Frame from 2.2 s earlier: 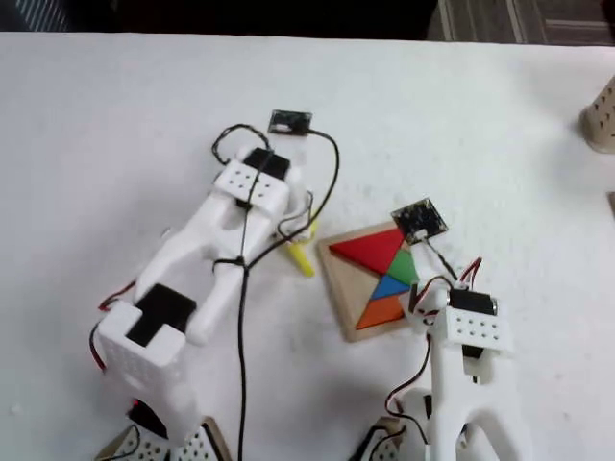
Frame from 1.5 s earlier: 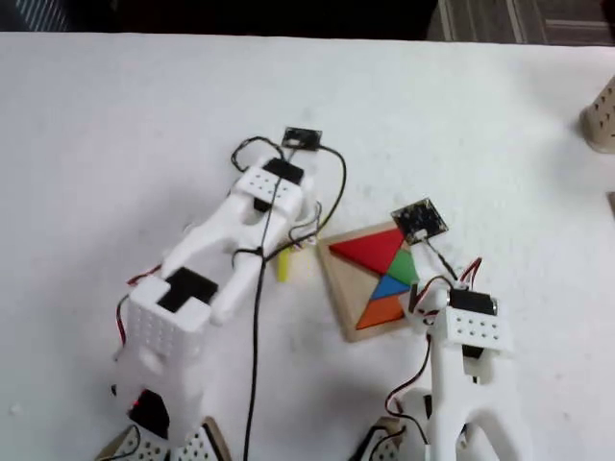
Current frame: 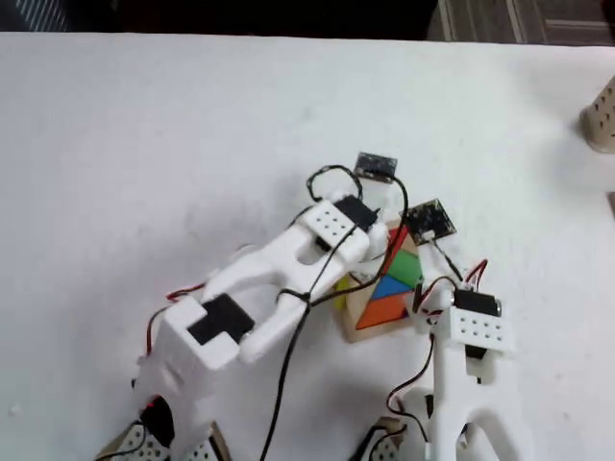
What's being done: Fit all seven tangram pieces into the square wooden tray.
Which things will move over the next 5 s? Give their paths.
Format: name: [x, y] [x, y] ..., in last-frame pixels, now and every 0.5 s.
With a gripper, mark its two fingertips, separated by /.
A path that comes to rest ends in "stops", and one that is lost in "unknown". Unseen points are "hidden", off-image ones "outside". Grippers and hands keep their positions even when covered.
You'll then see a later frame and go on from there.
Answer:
yellow triangle tangram piece: [351, 272] [349, 274] [348, 275] [348, 275] [348, 275] [348, 275] [348, 275] [348, 275] hidden hidden [366, 278]
left gripper: [345, 269]/[361, 275] [344, 269]/[375, 287] [343, 269]/[375, 294] [318, 256]/[350, 277] [293, 243]/[325, 261] [268, 230]/[301, 244] [167, 242]/[198, 246] [131, 259]/[161, 258] [127, 263]/[157, 260] stops
right gripper: [419, 291]/[432, 285] [419, 291]/[432, 285] [419, 291]/[432, 285] [431, 290]/[445, 286] [443, 288]/[458, 286] [455, 287]/[471, 286] [435, 262]/[451, 259] [375, 257]/[390, 250] [340, 275]/[354, 266] [348, 283]/[362, 275] [381, 266]/[396, 260]

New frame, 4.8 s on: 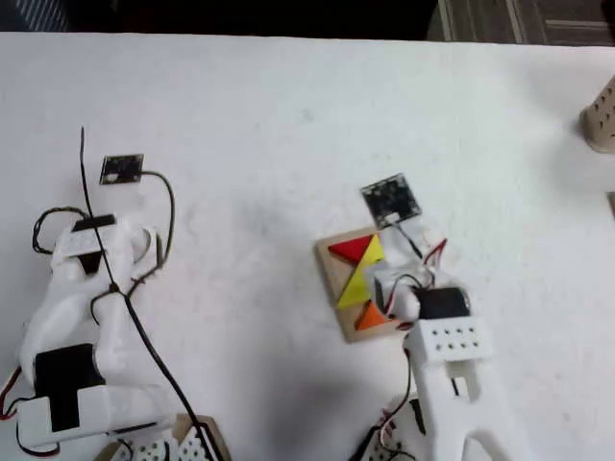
left gripper: [127, 263]/[157, 260] [127, 263]/[157, 260] [127, 263]/[157, 260] [127, 264]/[157, 261] [129, 266]/[157, 265] [129, 271]/[156, 270] [127, 275]/[154, 276] [127, 279]/[154, 279] [131, 288]/[156, 289] [141, 296]/[164, 299] [144, 299]/[166, 303]
right gripper: [378, 273]/[392, 266] [386, 255]/[401, 251] [363, 255]/[377, 249] [348, 258]/[362, 251] [364, 278]/[377, 270] [386, 296]/[400, 289] [408, 307]/[423, 303] [410, 309]/[425, 307] [407, 315]/[423, 313] stops

